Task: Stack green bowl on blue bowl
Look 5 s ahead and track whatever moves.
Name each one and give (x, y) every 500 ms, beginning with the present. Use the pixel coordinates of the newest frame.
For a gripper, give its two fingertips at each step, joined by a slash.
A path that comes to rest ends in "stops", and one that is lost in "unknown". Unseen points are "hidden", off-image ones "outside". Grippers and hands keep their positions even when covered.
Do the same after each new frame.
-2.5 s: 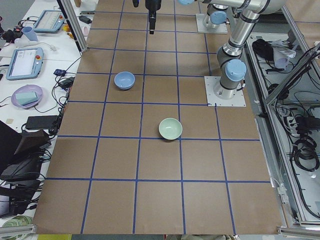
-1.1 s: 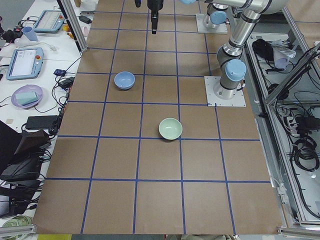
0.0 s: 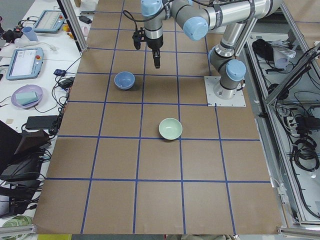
robot's left gripper: (158, 67)/(156, 55) (164, 98)/(164, 84) (170, 125)/(169, 111) (172, 140)/(170, 125) (173, 142)/(172, 127) (173, 143)/(172, 129) (172, 145)/(172, 130) (172, 146)/(172, 132) (172, 143)/(172, 135) (172, 140)/(172, 138) (172, 140)/(172, 138)

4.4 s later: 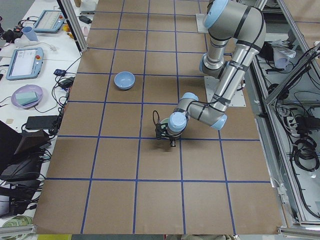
green bowl: (170, 129) (170, 129) (171, 129) (171, 128) (171, 128) (169, 125) (161, 114) (148, 96) (138, 81) (131, 70) (128, 69)
robot's left gripper: (172, 140)/(172, 138) (172, 140)/(172, 138) (172, 140)/(172, 138) (172, 140)/(172, 138) (172, 140)/(172, 137) (172, 137)/(172, 135) (164, 130)/(164, 129) (148, 110)/(148, 108) (136, 87)/(136, 85) (131, 78)/(131, 76) (127, 79)/(127, 78)

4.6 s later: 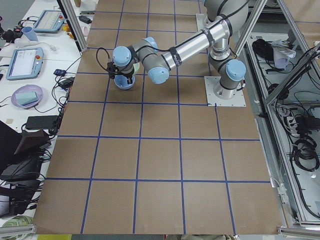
green bowl: (129, 67) (127, 70) (125, 73) (124, 77) stops
robot's left gripper: (130, 78)/(130, 77) (125, 79)/(125, 78) (123, 81)/(123, 80) (124, 83)/(123, 82) (124, 84)/(123, 83) (124, 85)/(124, 82) (124, 86)/(122, 75) (125, 78)/(124, 66) (133, 62)/(132, 50) (144, 43)/(143, 32) (150, 36)/(150, 25)

